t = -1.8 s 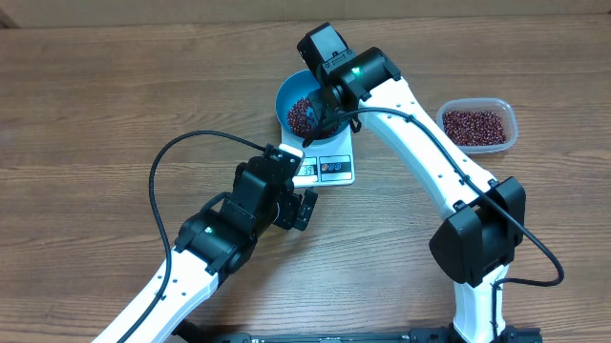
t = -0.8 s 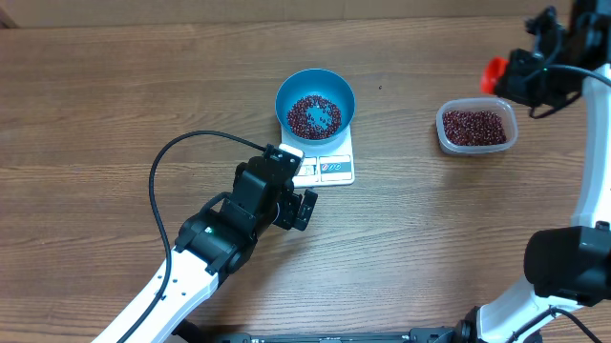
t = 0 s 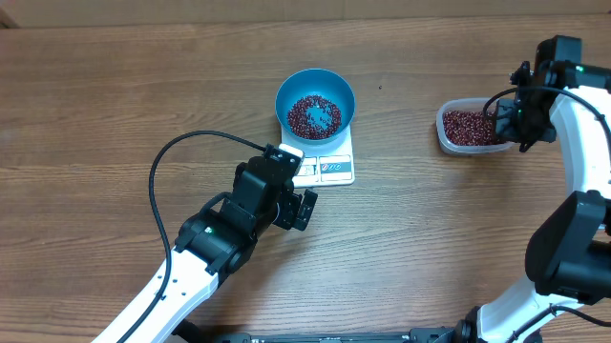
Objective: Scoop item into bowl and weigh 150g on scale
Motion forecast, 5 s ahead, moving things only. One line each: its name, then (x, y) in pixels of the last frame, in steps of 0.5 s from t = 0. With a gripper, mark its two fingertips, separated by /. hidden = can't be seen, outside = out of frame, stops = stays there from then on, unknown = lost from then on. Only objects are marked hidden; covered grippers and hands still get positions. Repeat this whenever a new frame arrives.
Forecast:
red measuring scoop: hidden hidden hidden (471, 125) (471, 125) (472, 126) (476, 125) (479, 125) (441, 111) (384, 99) (337, 92)
robot's right gripper: (504, 135)/(504, 135) (499, 138)/(499, 138) (478, 144)/(478, 144) (465, 144)/(465, 144) (456, 143)/(456, 143) (459, 143)/(459, 143) (467, 140)/(467, 140) (478, 142)/(478, 142) (456, 129)/(456, 129) (381, 113)/(381, 113) (335, 112)/(335, 112)

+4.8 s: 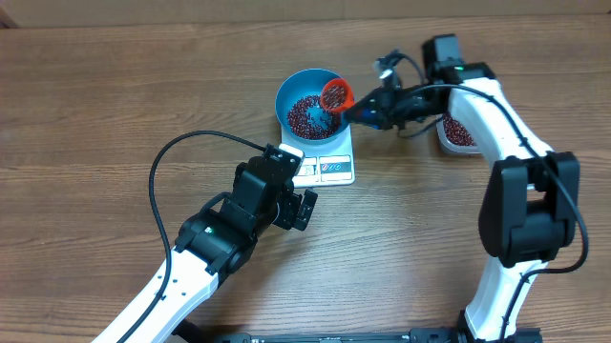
red measuring scoop: (341, 98) (331, 82) hidden hidden (326, 82) (419, 91) (494, 101) (493, 115) (489, 125) hidden hidden
robot's right gripper: (344, 117)/(344, 117) (333, 105)/(333, 105) (339, 105)/(339, 105) (337, 106)/(337, 106) (337, 108)/(337, 108) (410, 97)/(410, 97) (495, 115)/(495, 115) (489, 128)/(489, 128) (488, 135)/(488, 135) (478, 140)/(478, 140) (467, 140)/(467, 140)

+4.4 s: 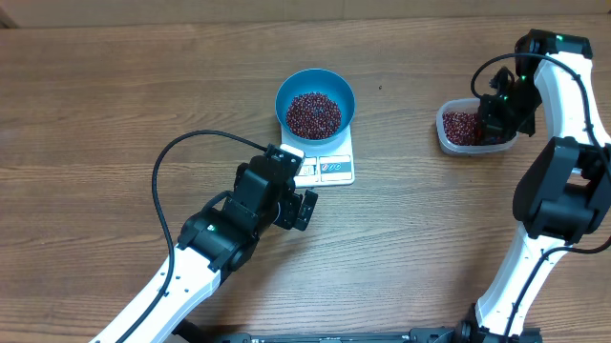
red measuring scoop: hidden hidden (472, 120) (465, 122) (470, 123) (482, 119) (490, 111) (469, 101) (415, 95) (364, 92) (338, 97)
robot's right gripper: (482, 141)/(482, 141) (468, 140)/(468, 140) (463, 144)/(463, 144) (454, 144)/(454, 144) (461, 141)/(461, 141) (474, 140)/(474, 140) (489, 131)/(489, 131) (468, 118)/(468, 118) (413, 114)/(413, 114) (367, 110)/(367, 110) (345, 130)/(345, 130)

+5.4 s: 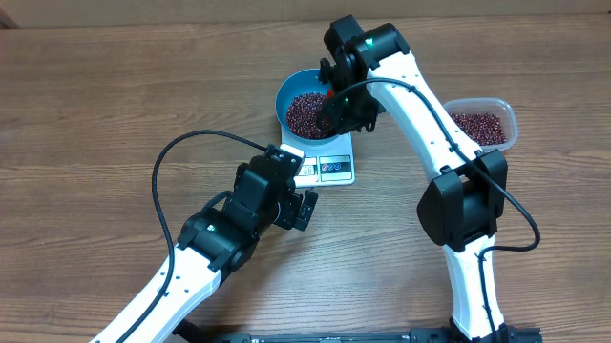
red measuring scoop: (333, 98) (327, 83) hidden hidden (418, 50) hidden hidden hidden hidden hidden hidden
robot's right gripper: (346, 129)/(346, 129) (341, 113)/(341, 113) (340, 115)/(340, 115) (341, 113)/(341, 113) (403, 90)/(403, 90) (492, 99)/(492, 99) (487, 142)/(487, 142) stops

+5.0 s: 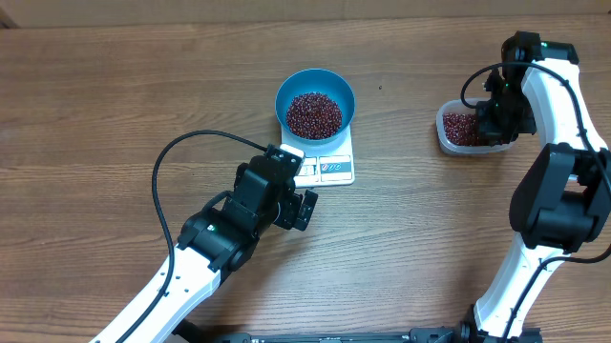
red measuring scoop: hidden hidden hidden (470, 128) hidden hidden (466, 121) (479, 119) (458, 105) (429, 87) (388, 78)
robot's right gripper: (491, 144)/(491, 144) (482, 145)/(482, 145) (475, 146)/(475, 146) (469, 159)/(469, 159) (460, 158)/(460, 158) (446, 160)/(446, 160) (449, 153)/(449, 153) (466, 148)/(466, 148) (468, 135)/(468, 135) (428, 127)/(428, 127) (380, 106)/(380, 106)

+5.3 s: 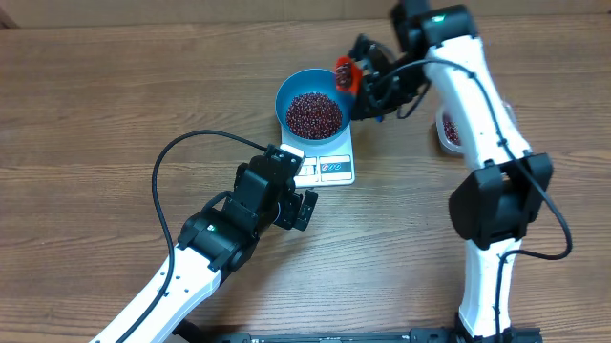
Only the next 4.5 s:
red measuring scoop: (352, 80) hidden hidden (399, 56) (495, 56) (512, 94) (503, 110) (494, 118) (487, 124) (479, 128)
robot's right gripper: (352, 117)/(352, 117) (353, 116)/(353, 116) (354, 115)/(354, 115) (385, 102)/(385, 102) (490, 100)/(490, 100) (499, 135)/(499, 135) (493, 154)/(493, 154) (492, 156)/(492, 156) (486, 169)/(486, 169) (474, 172)/(474, 172)

